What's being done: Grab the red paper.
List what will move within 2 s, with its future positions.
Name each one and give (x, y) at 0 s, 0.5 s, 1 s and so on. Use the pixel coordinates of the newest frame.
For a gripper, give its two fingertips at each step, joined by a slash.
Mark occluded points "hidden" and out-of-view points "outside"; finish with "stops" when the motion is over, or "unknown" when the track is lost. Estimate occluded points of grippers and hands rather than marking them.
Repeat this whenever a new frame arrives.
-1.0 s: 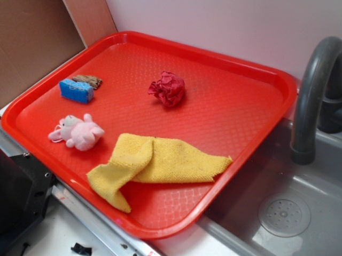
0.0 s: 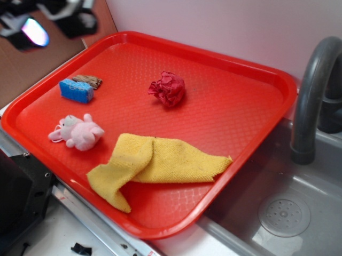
crumpled red paper: (168, 89) (168, 89) (168, 89) (169, 81) (151, 84)
robot's right gripper: (48, 42)/(87, 31) (126, 70)/(165, 53) (152, 87)/(188, 75) (165, 90)/(195, 80) (152, 87)/(181, 84)

